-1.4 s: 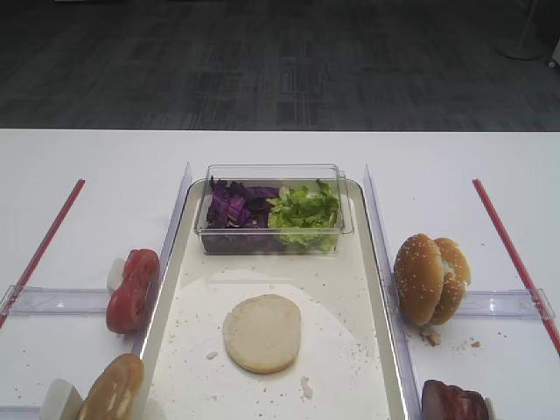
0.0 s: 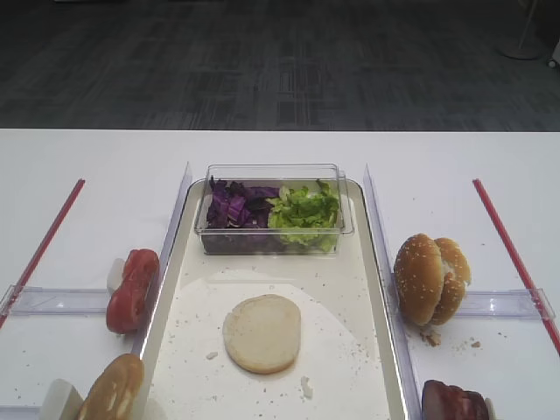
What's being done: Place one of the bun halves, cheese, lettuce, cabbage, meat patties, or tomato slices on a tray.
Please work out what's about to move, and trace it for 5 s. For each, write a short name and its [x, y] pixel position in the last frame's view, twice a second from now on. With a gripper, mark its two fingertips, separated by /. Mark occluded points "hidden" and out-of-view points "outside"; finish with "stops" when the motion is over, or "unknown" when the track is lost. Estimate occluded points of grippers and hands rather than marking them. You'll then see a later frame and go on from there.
black robot gripper: outside outside outside outside [485, 168]/[552, 165] [440, 166]/[506, 160] [396, 164]/[461, 154] [352, 168]/[416, 155] [311, 183]/[372, 167] [274, 198]/[332, 180] [276, 205]/[323, 188]

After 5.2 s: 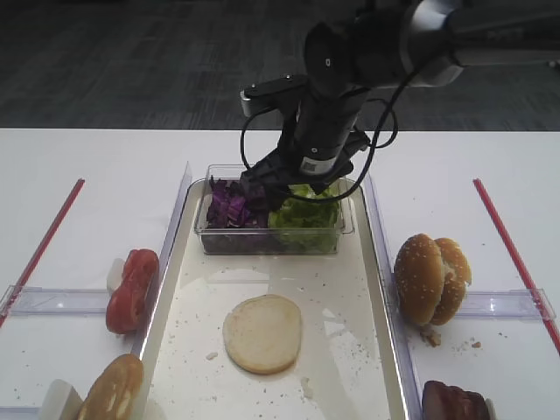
green lettuce leaf: [304, 204] [304, 204] [304, 204] [304, 206] [304, 211] [303, 210] [302, 208] [301, 205] [302, 193] [297, 184] [290, 178]
black robot gripper: [272, 211]/[318, 195] [273, 217]/[316, 202] [279, 220]/[315, 207] [293, 219]/[313, 211] [299, 225]/[306, 222] [298, 222]/[305, 220] [297, 219]/[303, 216] [297, 214]/[303, 212] [298, 201]/[304, 200] [293, 193]/[299, 191] [286, 187]/[292, 185]

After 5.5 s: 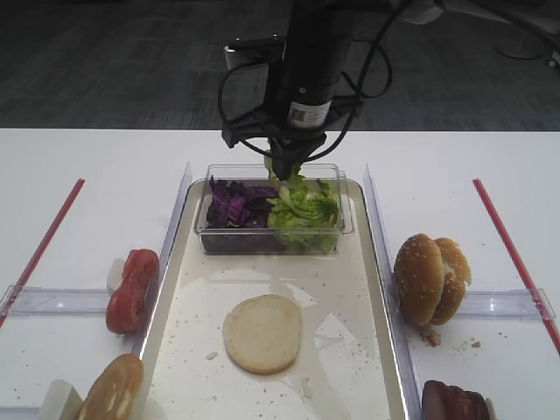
green lettuce leaf: [284, 171] [262, 160] [260, 183] [265, 230] [265, 271] [262, 291] [261, 314] [260, 318] [259, 319] [259, 321] [260, 324]
black robot gripper: [280, 180]/[286, 178] [259, 171]/[265, 169] [260, 194]/[266, 192] [264, 244]/[272, 241] [263, 286]/[271, 284] [259, 306]/[267, 303] [258, 330]/[265, 326] [257, 334]/[264, 330] [257, 334]/[264, 331] [256, 336]/[263, 333] [250, 339]/[269, 326]

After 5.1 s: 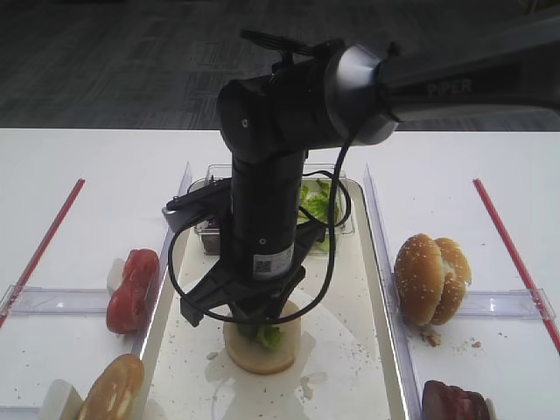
black robot gripper: [249, 339]/[270, 325] [235, 353]/[291, 307] [240, 357]/[304, 303] [225, 326]/[290, 274] [211, 283]/[277, 233] [214, 253]/[279, 201] [242, 234]/[306, 187] [318, 198]/[377, 164] [411, 172]/[463, 149] [503, 146]/[549, 135] [514, 151]/[558, 143]

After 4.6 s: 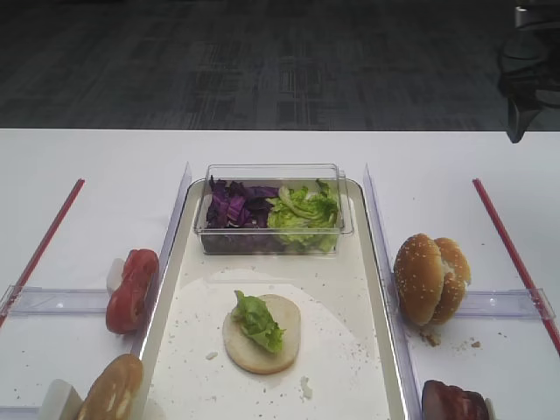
black robot gripper: [514, 143]/[558, 133] [515, 153]/[558, 145] [555, 178]/[558, 173] outside outside outside outside outside outside outside outside

